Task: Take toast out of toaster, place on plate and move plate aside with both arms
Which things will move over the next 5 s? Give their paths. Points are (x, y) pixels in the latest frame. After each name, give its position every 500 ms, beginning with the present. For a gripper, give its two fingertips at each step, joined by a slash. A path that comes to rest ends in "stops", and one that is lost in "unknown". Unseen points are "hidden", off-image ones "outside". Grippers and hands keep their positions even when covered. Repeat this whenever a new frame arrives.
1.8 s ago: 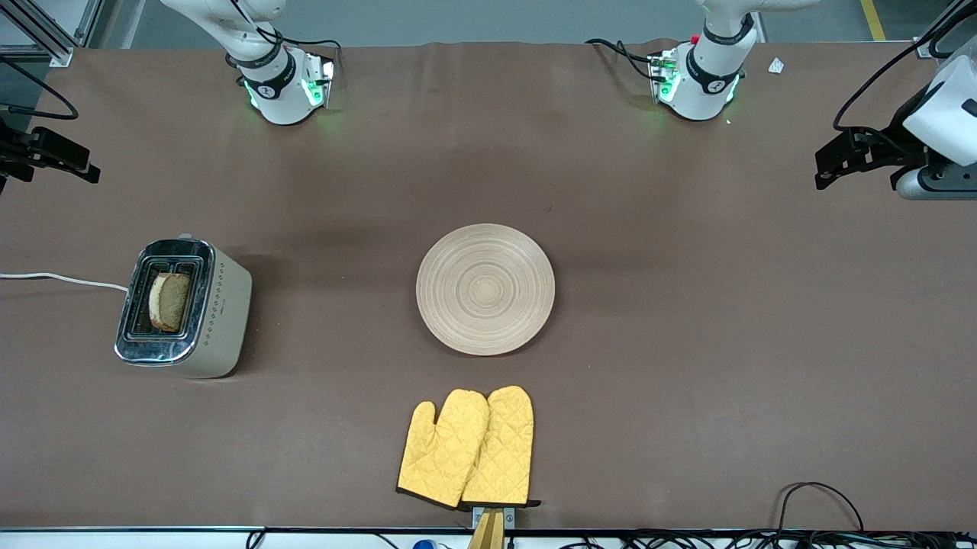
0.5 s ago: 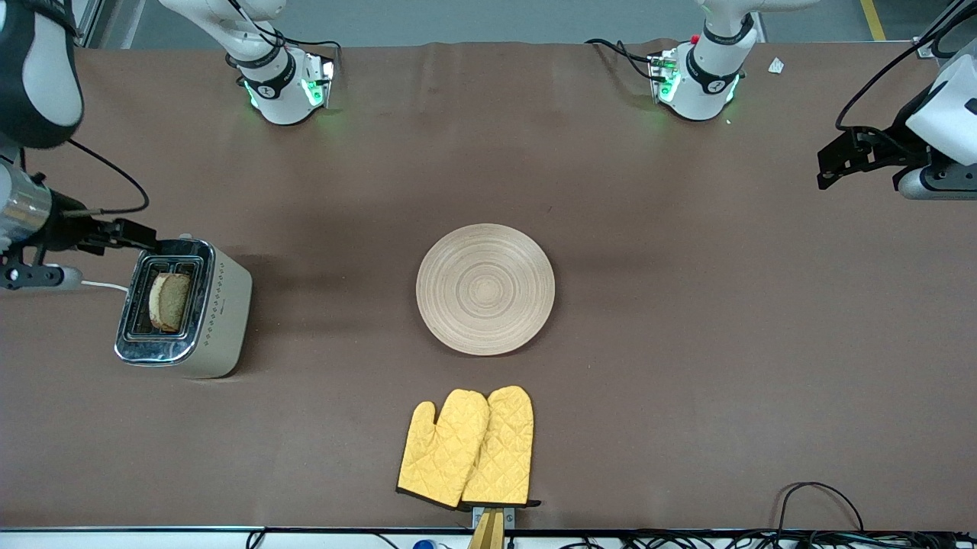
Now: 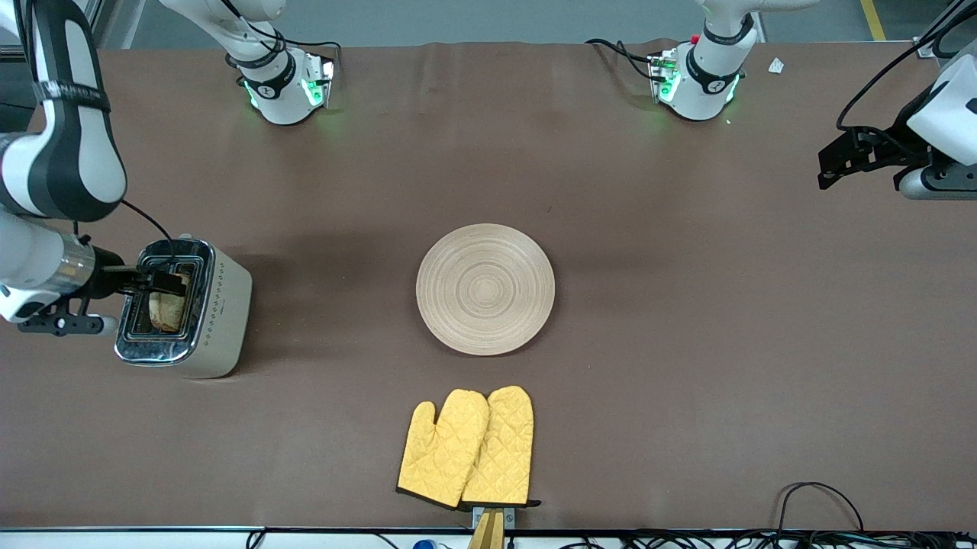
slice of toast: (174, 302) (174, 302) (173, 302) (170, 288) (211, 270) (330, 283) (431, 286) (477, 282) (472, 292) (459, 292) (456, 291)
robot's left gripper: (824, 183)/(893, 185) (821, 187)/(890, 188) (821, 187)/(889, 189) (821, 187)/(889, 189) (820, 187)/(889, 189) (820, 187)/(889, 189) (820, 187)/(889, 189) (823, 187)/(891, 189) (824, 188)/(892, 189) (788, 221)/(847, 225) (734, 279)/(771, 288)
robot's right gripper: (133, 290)/(180, 291) (141, 297)/(177, 299) (154, 299)/(163, 300) (144, 291)/(148, 291) (169, 255)/(174, 255) (303, 288)/(306, 288) (439, 277)/(442, 277) (460, 279)/(463, 279) (454, 290)/(457, 290) (430, 289)/(435, 289) (391, 283)/(420, 285)

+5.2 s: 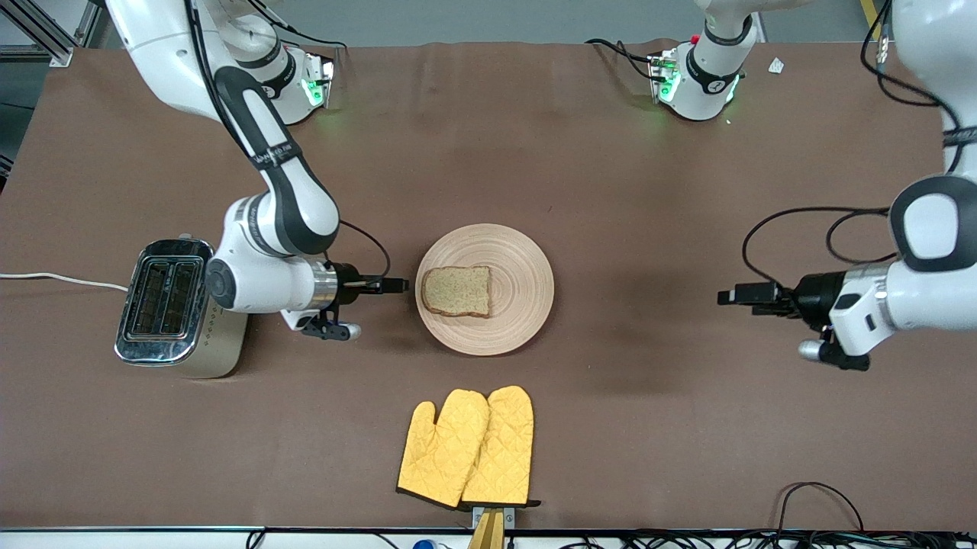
slice of toast: (456, 291) (456, 291) (456, 291) (456, 291) (456, 291) (457, 293) (467, 311) (531, 350) (641, 353) (685, 329) (708, 322)
round wooden plate: (485, 290) (485, 290) (485, 290) (485, 290) (485, 290) (486, 291) (494, 306) (559, 340) (669, 343) (711, 321) (732, 315)
robot's left gripper: (719, 299)/(750, 309) (635, 305)/(654, 317) (571, 299)/(581, 311) (548, 299)/(556, 308) (544, 298)/(550, 304) (538, 298)/(541, 300) (543, 309)/(545, 310) (625, 338)/(627, 339) (761, 336)/(762, 336) (790, 314)/(791, 315) (787, 315)/(787, 317)
robot's right gripper: (372, 283)/(405, 285) (217, 275)/(261, 275) (66, 219)/(124, 220) (31, 174)/(94, 179) (37, 164)/(103, 170) stops

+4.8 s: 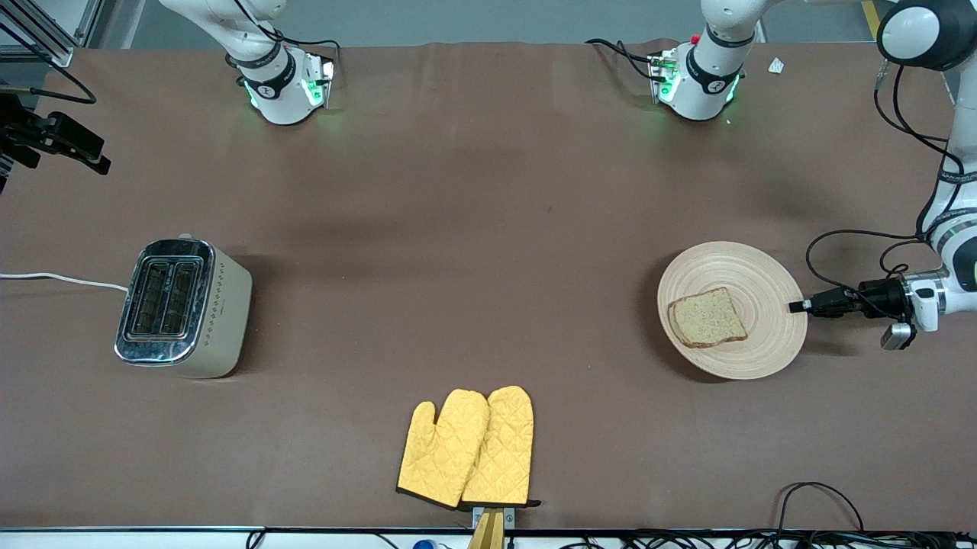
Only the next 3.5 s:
slice of toast: (708, 317) (707, 327) (706, 337) stops
round wooden plate: (733, 310) (732, 320) (731, 330) stops
robot's left gripper: (791, 309)/(791, 310) (791, 325)/(791, 326) (796, 329)/(795, 337) (832, 342)/(836, 348) (771, 329)/(807, 331) (756, 281)/(813, 280) (832, 215)/(900, 210) (839, 162)/(906, 157)

